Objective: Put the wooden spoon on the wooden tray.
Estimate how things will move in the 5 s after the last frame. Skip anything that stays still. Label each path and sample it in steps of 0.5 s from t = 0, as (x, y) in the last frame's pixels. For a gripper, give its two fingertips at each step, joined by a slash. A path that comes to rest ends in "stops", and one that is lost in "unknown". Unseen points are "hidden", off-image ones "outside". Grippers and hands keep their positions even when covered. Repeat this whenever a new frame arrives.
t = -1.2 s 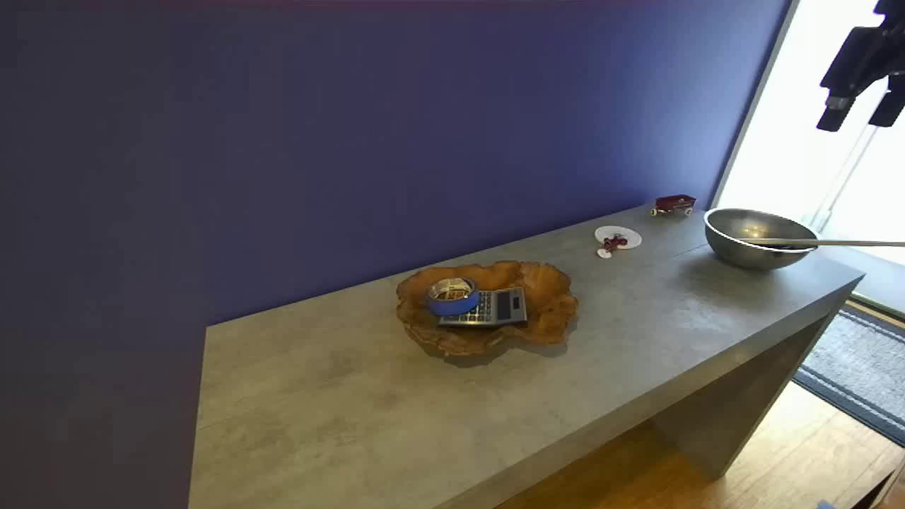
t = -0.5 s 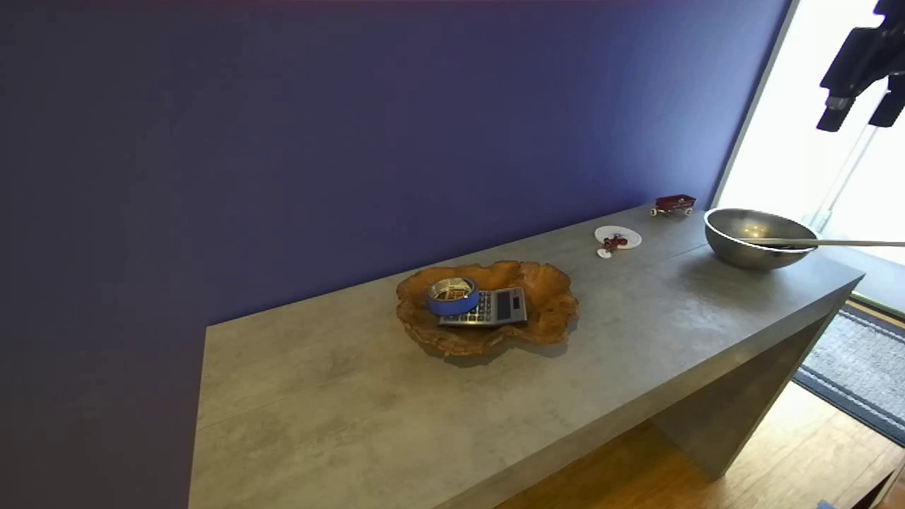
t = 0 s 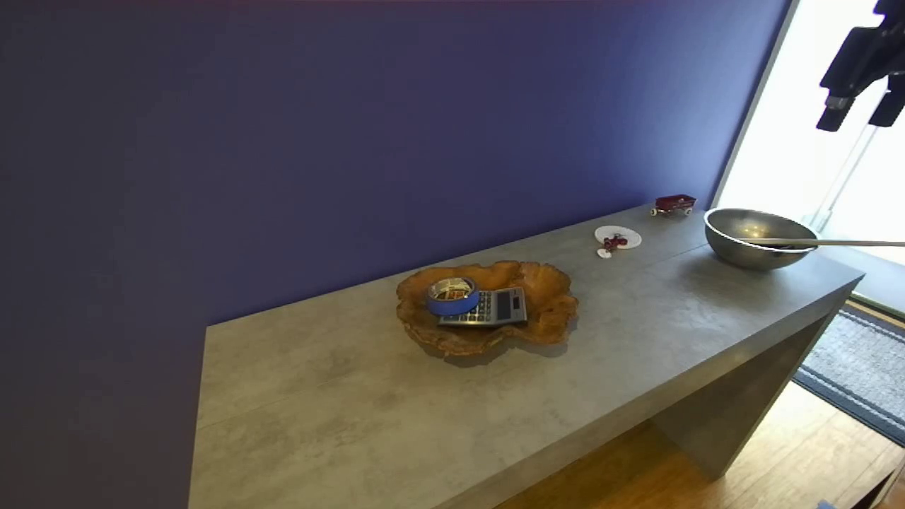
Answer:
long wooden spoon: (826, 242) (826, 242) (826, 242) (826, 242) (826, 242) (823, 240) (820, 239) (810, 233) (772, 209) (753, 208) (696, 235)
gripper: (876, 124)/(826, 129) (852, 147)/(795, 149) outside/(849, 200) (887, 196)/(835, 203) (837, 221)/(811, 227) (802, 236)/(790, 241) (790, 247)/(785, 249) (794, 237)/(792, 239) (747, 196)/(746, 199) (715, 218)/(716, 222) (672, 232)/(671, 236)

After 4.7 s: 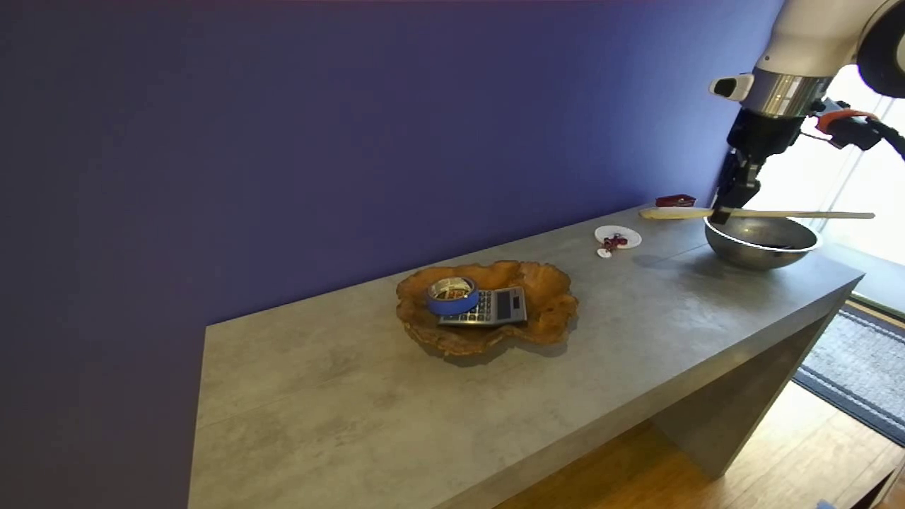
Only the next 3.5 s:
long wooden spoon: (751, 213) (671, 245) (617, 273) (606, 274) (595, 275) (581, 277) (563, 266) (548, 271)
gripper: (715, 218)/(716, 222) (640, 242)/(638, 245) (590, 271)/(588, 274) (581, 249)/(576, 250) (573, 221)/(567, 222) (559, 275)/(553, 278) (543, 252)/(537, 255) (532, 263)/(526, 266)

